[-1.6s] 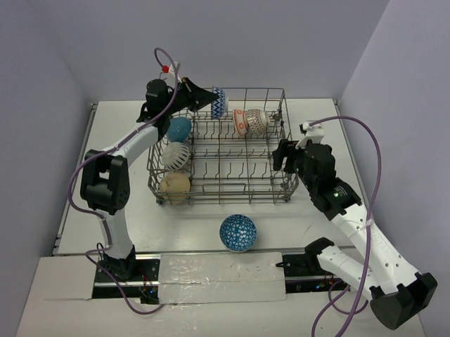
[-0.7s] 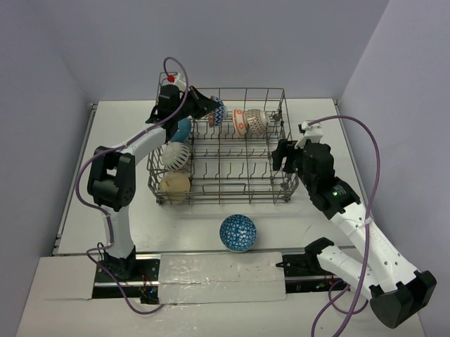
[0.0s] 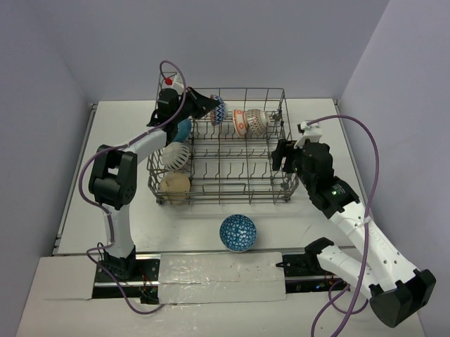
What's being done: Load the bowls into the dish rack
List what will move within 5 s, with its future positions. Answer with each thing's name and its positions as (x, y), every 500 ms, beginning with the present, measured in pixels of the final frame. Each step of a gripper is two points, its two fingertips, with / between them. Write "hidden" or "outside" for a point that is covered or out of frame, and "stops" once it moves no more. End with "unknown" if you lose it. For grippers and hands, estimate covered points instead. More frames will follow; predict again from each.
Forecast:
blue and white zigzag bowl: (219, 110) (216, 110) (214, 110) (219, 112) (226, 114) (229, 115) (228, 115) (228, 113) (227, 111) (225, 109) (222, 108)
robot's left gripper: (219, 102)/(219, 102) (215, 102)/(215, 102) (213, 102)/(213, 102) (218, 104)/(218, 104) (226, 106)/(226, 106) (228, 107)/(228, 107) (227, 107)/(227, 107) (227, 107)/(227, 107) (228, 102)/(228, 102) (224, 101)/(224, 101) (221, 102)/(221, 102)

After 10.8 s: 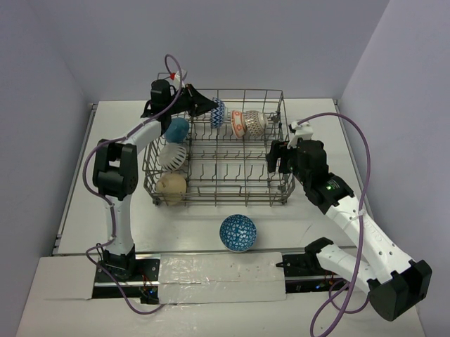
robot's left gripper: (217, 106)/(217, 105) (215, 105)/(215, 105) (214, 107)/(214, 107) (213, 107)/(214, 106) (208, 79)/(212, 78) (203, 83)/(210, 85) (208, 93)/(216, 96) (215, 99)/(222, 103) (219, 100)/(225, 104) (219, 100)/(225, 104) (218, 96)/(225, 99)
robot's right gripper: (267, 155)/(287, 153) (267, 155)/(286, 153) (266, 156)/(286, 153) (265, 155)/(285, 152) (261, 155)/(280, 151) (254, 157)/(272, 152) (250, 160)/(267, 155) stops

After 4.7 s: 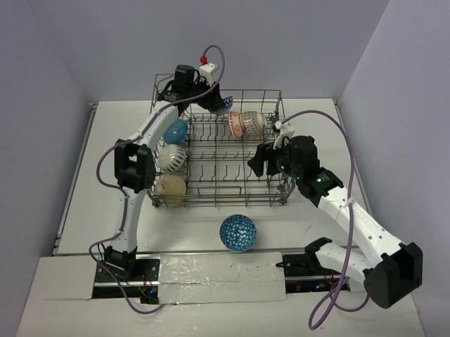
blue and white zigzag bowl: (221, 105) (221, 105) (221, 105) (221, 105) (220, 105) (221, 105) (220, 105) (218, 105) (214, 104) stops
robot's left gripper: (218, 100)/(225, 104) (219, 95)/(225, 98) (218, 95)/(225, 99) (218, 100)/(225, 104) (221, 99)/(222, 100) (221, 99)/(225, 102) (221, 102)/(224, 104) (225, 102)/(226, 103) (225, 103)/(225, 103) (218, 96)/(218, 96) (218, 97)/(218, 97)

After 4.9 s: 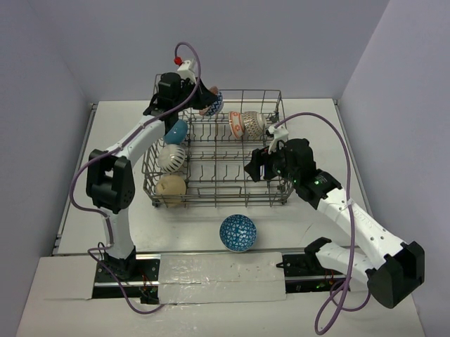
blue and white zigzag bowl: (212, 101) (216, 114) (218, 114) (222, 109) (223, 108) (221, 110) stops
robot's left gripper: (217, 97)/(217, 97) (220, 107)/(220, 107) (219, 108)/(219, 108) (218, 101)/(219, 101) (223, 104)/(223, 104) (220, 105)/(221, 105) (215, 104)/(215, 104) (218, 103)/(218, 103) (217, 104)/(217, 103) (215, 104)/(215, 104) (214, 106)/(215, 106)
robot's right gripper: (244, 168)/(261, 160) (244, 169)/(260, 162) (243, 171)/(260, 163) (243, 172)/(260, 164) (243, 174)/(260, 166) (242, 175)/(259, 166) (242, 176)/(258, 167) (241, 176)/(258, 167) stops

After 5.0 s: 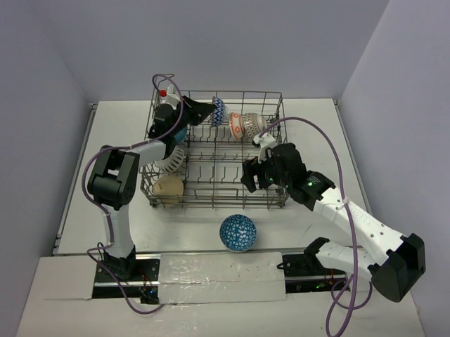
blue and white zigzag bowl: (219, 112) (218, 112) (217, 113) (217, 113) (217, 113) (216, 113) (216, 113) (216, 113) (215, 113) (213, 113) (208, 112)
robot's left gripper: (214, 106)/(215, 106) (212, 110)/(213, 109) (211, 112)/(212, 111) (211, 113)/(211, 111) (211, 113)/(211, 112) (210, 113)/(211, 112) (210, 114)/(211, 113) (210, 115)/(211, 113) (209, 115)/(210, 114) (208, 117)/(209, 116) (206, 117)/(207, 116)
robot's right gripper: (241, 180)/(257, 170) (241, 179)/(257, 170) (246, 168)/(266, 159) (234, 120)/(252, 118) (223, 113)/(239, 113) (218, 107)/(232, 107) (214, 107)/(228, 109) (213, 106)/(225, 108) (212, 106)/(224, 107) (211, 107)/(222, 108) (210, 109)/(221, 111)

